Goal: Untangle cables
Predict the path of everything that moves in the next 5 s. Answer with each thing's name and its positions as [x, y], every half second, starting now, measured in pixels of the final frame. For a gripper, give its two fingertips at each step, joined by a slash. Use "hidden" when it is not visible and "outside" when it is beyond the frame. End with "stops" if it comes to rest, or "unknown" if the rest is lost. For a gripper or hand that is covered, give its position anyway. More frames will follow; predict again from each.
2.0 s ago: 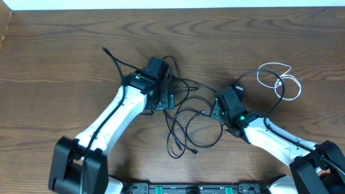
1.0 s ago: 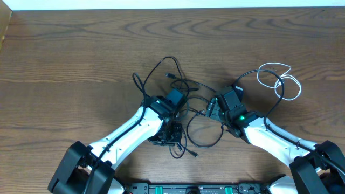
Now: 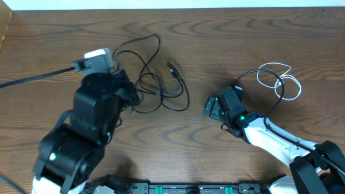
black cable with large USB plug: [150, 77] [150, 77] [148, 77] [144, 77] [141, 77] [141, 78] [146, 83] [144, 83] [142, 83] stops
black cable with slim plug: [153, 92] [153, 97] [151, 97] [147, 96] [145, 96] [149, 98] [160, 98] [160, 98] [160, 98] [157, 101] [153, 105]
robot's left gripper: [122, 70]/[123, 70] [117, 76]/[118, 75] [129, 81]/[130, 80] [109, 85]/[110, 84] [111, 93]/[112, 93] [97, 98]/[98, 98] [91, 103]/[92, 102] [86, 108]/[86, 108] [84, 108]/[85, 107] [88, 104]/[88, 103] [88, 104]/[88, 103]
robot's right gripper: [206, 104]/[227, 111] [191, 102]/[208, 104] [181, 90]/[193, 90] [169, 89]/[183, 89] [160, 89]/[166, 88] [207, 90]/[207, 90] [243, 92]/[243, 92] [262, 90]/[262, 90] [249, 84]/[249, 84] [233, 86]/[233, 86] [224, 95]/[224, 95]

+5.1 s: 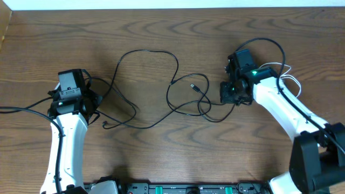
black cable with large USB plug: [141, 84] [141, 84] [141, 84] [141, 84] [140, 84] [140, 84] [139, 81] [131, 79] [128, 78] [133, 82] [138, 88]
black cable with slim plug: [153, 106] [152, 106] [149, 107] [146, 108] [146, 108] [146, 108] [143, 105] [135, 96] [135, 95] [139, 98] [145, 103]
robot's right gripper: [226, 98]/[226, 98] [211, 104]/[233, 105] [183, 117]/[204, 114] [169, 120]/[189, 112] [179, 115]/[191, 110] [177, 118]/[189, 113] [183, 115]/[183, 115] [163, 82]/[163, 82] [164, 73]/[164, 73] [163, 71]/[187, 71] [184, 110]/[210, 108]

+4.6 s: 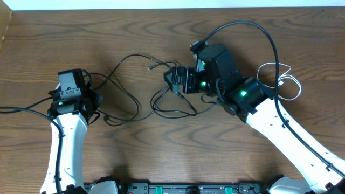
black cable with large USB plug: [135, 84] [139, 90] [141, 92] [141, 92] [141, 92] [138, 92] [134, 91] [134, 81] [134, 79] [137, 81] [137, 82]
black cable with slim plug: [140, 99] [147, 104] [150, 106] [151, 107] [151, 107] [150, 107] [149, 108] [151, 105] stops
robot's right gripper: [166, 77]/[191, 77] [188, 118]/[215, 115] [205, 140]/[231, 133] [171, 125]/[191, 119] [165, 124]/[184, 112] [180, 122]/[180, 122] [158, 96]/[158, 96] [170, 71]/[170, 71] [187, 64]/[187, 64] [184, 79]/[205, 75] [163, 75]/[181, 70]

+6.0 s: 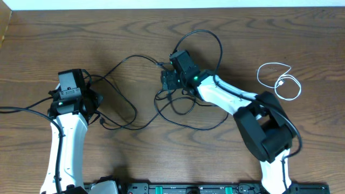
black cable with large USB plug: [137, 84] [137, 84] [137, 84] [137, 84] [137, 84] [137, 84] [137, 84] [137, 84] [138, 86] [141, 98] [144, 105]
black cable with slim plug: [150, 105] [151, 106] [151, 107] [151, 107] [151, 107] [151, 107] [151, 107] [151, 107] [151, 108] [155, 110] [164, 112]
robot's left gripper: [89, 104]/[89, 103] [88, 104]/[90, 102] [85, 109]/[99, 93] [102, 100]/[118, 87] [126, 78]/[144, 66] [134, 70]/[149, 56] [133, 67]/[146, 52] [136, 60]/[144, 51] [138, 66]/[139, 65] [129, 89]/[130, 88] [121, 90]/[122, 89]
robot's right gripper: [162, 78]/[180, 76] [163, 77]/[182, 76] [174, 69]/[194, 69] [179, 71]/[193, 71] [186, 71]/[186, 71] [186, 71]/[186, 71] [186, 71]/[186, 71] [184, 71]/[184, 71] [183, 72]/[183, 72] [184, 75]/[184, 75] [208, 58]/[208, 58]

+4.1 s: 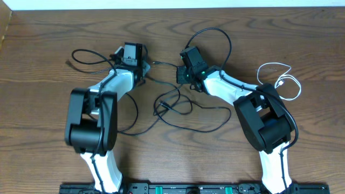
black cable with large USB plug: [139, 86] [141, 101] [146, 103] [149, 101] [151, 102] stops
black cable with slim plug: [151, 108] [156, 111] [167, 112] [176, 113] [184, 115] [191, 117] stops
robot's left gripper: [138, 73]/[139, 72] [124, 88]/[125, 88] [121, 90]/[122, 89] [118, 89]/[119, 88] stops
robot's right gripper: [182, 73]/[182, 73] [185, 71]/[185, 71] [219, 57]/[219, 57] [294, 68]/[294, 68] outside [320, 83]/[343, 107] [263, 89]/[282, 98] [207, 98]/[222, 100] [181, 109]/[193, 108] [208, 96]/[225, 100] [194, 105]/[213, 107]

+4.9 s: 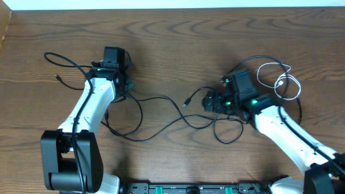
black cable with large USB plug: [153, 103] [153, 105] [150, 109] [149, 111] [148, 113] [147, 115] stops
robot's left gripper: [118, 89]/[119, 88] [118, 89]/[119, 88] [118, 89]/[119, 88] [118, 89]/[119, 88] [117, 89]/[118, 88] [116, 89]/[117, 88] [116, 89]/[117, 88] [116, 89]/[117, 88] [116, 89]/[117, 88] [116, 89]/[117, 88] [107, 94]/[126, 83]
robot's right gripper: [202, 102]/[221, 105] [158, 122]/[174, 117] [147, 128]/[162, 121] [148, 135]/[166, 126] [170, 146]/[191, 137] [154, 127]/[171, 117] [164, 156]/[182, 142] [191, 159]/[214, 147] [203, 126]/[229, 120] [201, 122]/[227, 124] [204, 121]/[223, 128]

